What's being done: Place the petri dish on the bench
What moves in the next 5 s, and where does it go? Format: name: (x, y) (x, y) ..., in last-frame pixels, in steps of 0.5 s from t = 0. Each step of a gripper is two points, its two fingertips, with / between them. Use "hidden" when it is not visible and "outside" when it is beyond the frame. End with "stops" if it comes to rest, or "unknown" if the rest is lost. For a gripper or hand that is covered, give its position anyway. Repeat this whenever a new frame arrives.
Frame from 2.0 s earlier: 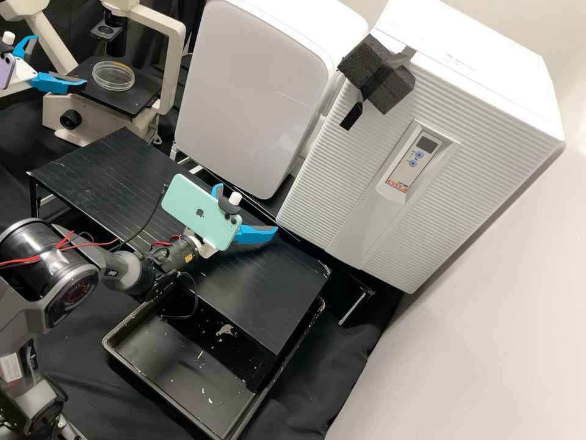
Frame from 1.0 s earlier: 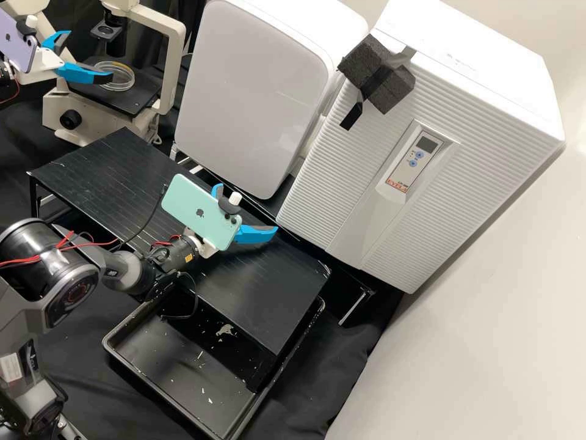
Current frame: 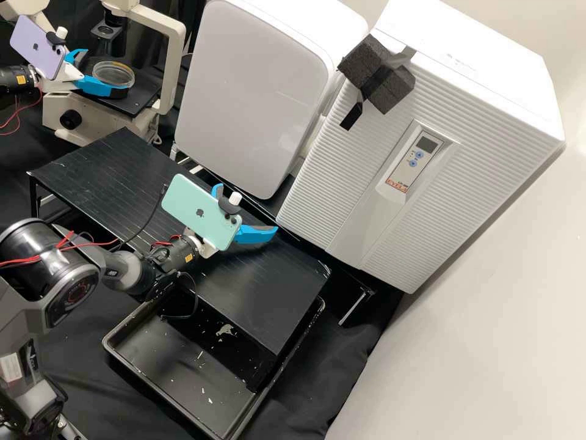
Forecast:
clear petri dish: (114, 75) (114, 75) (113, 74) (113, 72) (113, 71) (113, 71) (111, 70) (108, 70) (117, 84) (140, 127) (154, 173)
left gripper: (128, 89)/(88, 50) (130, 88)/(91, 49) (131, 86)/(93, 49) (130, 80)/(95, 49) (129, 76)/(98, 50) (128, 75)/(100, 50) (126, 74)/(99, 50) (123, 73)/(96, 51) (130, 89)/(107, 64) (146, 137)/(138, 104) (154, 186)/(161, 148)

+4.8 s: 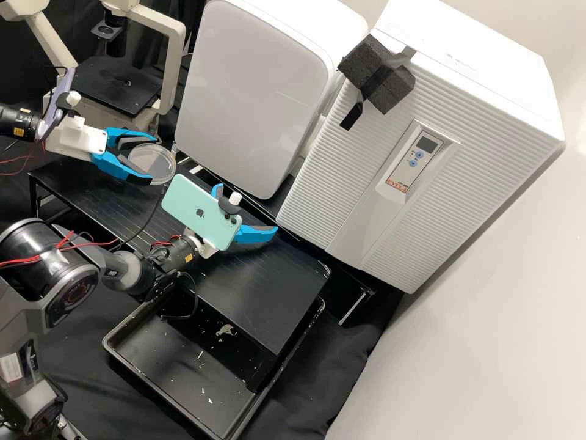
clear petri dish: (151, 164) (158, 188) (165, 205) stops
left gripper: (152, 177)/(157, 138) (157, 200)/(167, 162) (163, 217)/(176, 180) (167, 221)/(180, 184) (160, 210)/(174, 168) (138, 174)/(144, 121) (142, 147)/(133, 86) (161, 153)/(150, 87) (178, 182)/(176, 111) (173, 189)/(176, 119) (167, 196)/(174, 126)

